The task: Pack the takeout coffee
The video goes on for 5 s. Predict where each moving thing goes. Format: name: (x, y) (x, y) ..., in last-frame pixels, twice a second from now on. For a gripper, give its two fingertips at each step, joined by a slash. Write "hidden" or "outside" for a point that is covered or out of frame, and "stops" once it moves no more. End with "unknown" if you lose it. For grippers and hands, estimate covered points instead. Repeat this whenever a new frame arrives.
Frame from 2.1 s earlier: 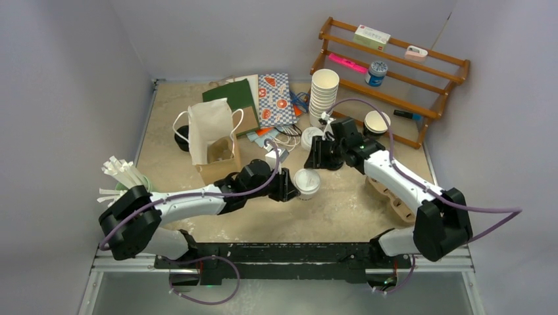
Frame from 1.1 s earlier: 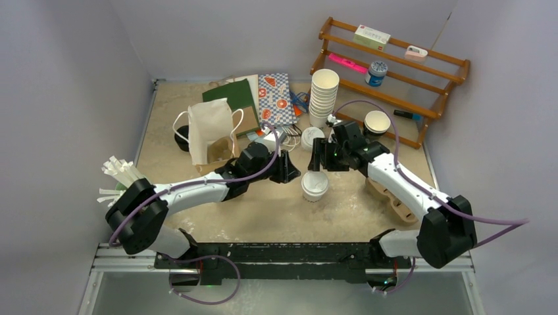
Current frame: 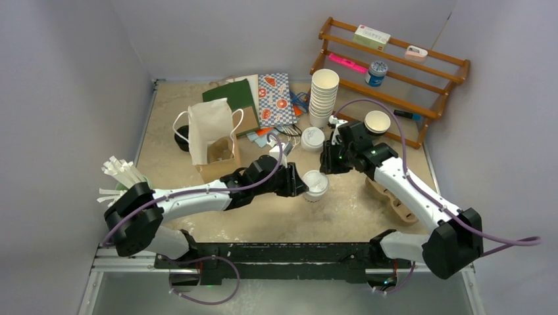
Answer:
robot's left gripper: (302, 187)/(307, 187) (305, 183)/(308, 184) (307, 183)/(310, 183) (305, 173)/(308, 173) (306, 167)/(309, 167) (302, 166)/(303, 167) (303, 171)/(305, 172) (305, 174)/(307, 175) (306, 174)/(307, 174) (304, 173)/(307, 174) (302, 167)/(304, 168)
robot's right gripper: (321, 170)/(327, 169) (321, 171)/(327, 170) (321, 172)/(326, 171) (322, 175)/(330, 175) (325, 174)/(335, 175) (332, 170)/(336, 170) (333, 175)/(336, 175) stops

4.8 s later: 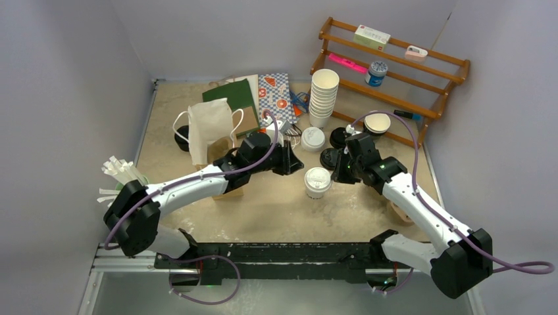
robot's left gripper: (301, 165)/(303, 165) (302, 175)/(304, 176) (304, 174)/(306, 175) (305, 174)/(306, 174) (305, 173)/(306, 174) (303, 170)/(305, 171) (298, 169)/(302, 171) (290, 181)/(302, 192) (297, 173)/(309, 194) (300, 165)/(312, 189) (307, 166)/(317, 191)
robot's right gripper: (331, 177)/(334, 178) (331, 177)/(334, 178) (331, 178)/(334, 178) (331, 179)/(332, 179) (331, 179)/(331, 179) (333, 179)/(334, 179) (328, 175)/(340, 176) (316, 182)/(338, 182) (318, 167)/(329, 167) (315, 166)/(333, 164) (315, 171)/(329, 168)

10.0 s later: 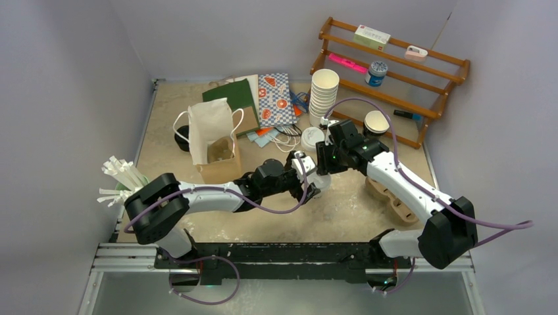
robot's left gripper: (307, 168)/(319, 189) (308, 168)/(319, 188) (308, 168)/(320, 188) (306, 163)/(319, 186) (303, 145)/(319, 170) (265, 131)/(292, 149) (216, 126)/(249, 138) (192, 130)/(227, 138) (175, 133)/(212, 137) (177, 133)/(214, 138) (169, 127)/(202, 128)
robot's right gripper: (317, 172)/(326, 170) (317, 172)/(326, 170) (318, 171)/(327, 169) (319, 171)/(327, 169) (314, 170)/(333, 167) (305, 173)/(329, 165) stops

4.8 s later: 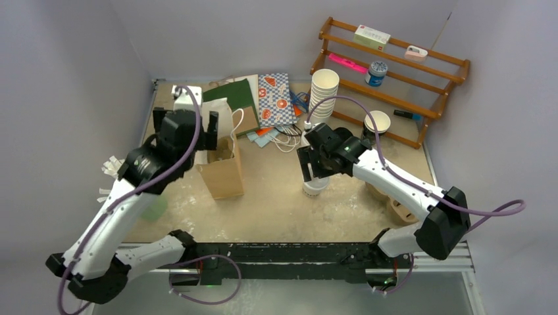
white lidded coffee cup: (316, 180) (315, 177) (313, 170) (327, 158) hidden (349, 104) (296, 116) (294, 144) (291, 148) (289, 149) (285, 149)
brown paper bag with white handles: (216, 150) (216, 150) (216, 150) (240, 151) (276, 154) (284, 162) (283, 165) (282, 167) stops
brown pulp cup carrier: (220, 157) (220, 157) (220, 157) (232, 159) (277, 165) (283, 171) (282, 171) (279, 175) stops
robot's left gripper: (172, 127)/(207, 130) (179, 131)/(208, 132) (197, 138)/(198, 138) (223, 134)/(224, 133) (259, 137)/(260, 137) (269, 147)/(270, 147) (265, 151)/(265, 151) (254, 155)/(265, 151) (230, 118)/(256, 123) (252, 94)/(270, 111) (268, 104)/(275, 119)
robot's right gripper: (306, 177)/(326, 171) (306, 176)/(326, 170) (305, 167)/(326, 161) (318, 155)/(341, 149) (341, 136)/(367, 132) (344, 104)/(373, 100) (290, 112)/(314, 104) (285, 142)/(307, 132) (284, 146)/(305, 136) stops

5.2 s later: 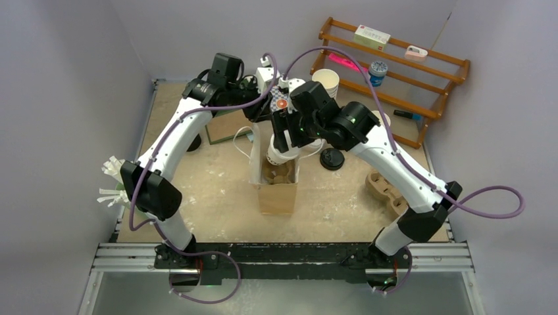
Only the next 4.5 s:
white lidded coffee cup: (282, 150) (276, 151) (281, 162) hidden hidden hidden hidden hidden hidden hidden
brown paper bag with white handles: (276, 167) (278, 166) (281, 170) (288, 169) (292, 167) stops
brown pulp cup carrier: (278, 175) (279, 175) (284, 178) (290, 172) hidden hidden (302, 157) stops
robot's left gripper: (271, 110)/(274, 117) (263, 119)/(264, 120) (254, 131)/(255, 131) (253, 140)/(254, 141) (264, 144)/(265, 145) (267, 140)/(267, 141) (268, 140)/(269, 141) stops
robot's right gripper: (276, 143)/(297, 135) (267, 144)/(288, 134) (270, 161)/(290, 148) (276, 167)/(297, 153) (279, 168)/(299, 153) (287, 171)/(306, 156) (295, 182)/(313, 166) (292, 183)/(308, 167) (294, 176)/(311, 161) (295, 177)/(311, 162)

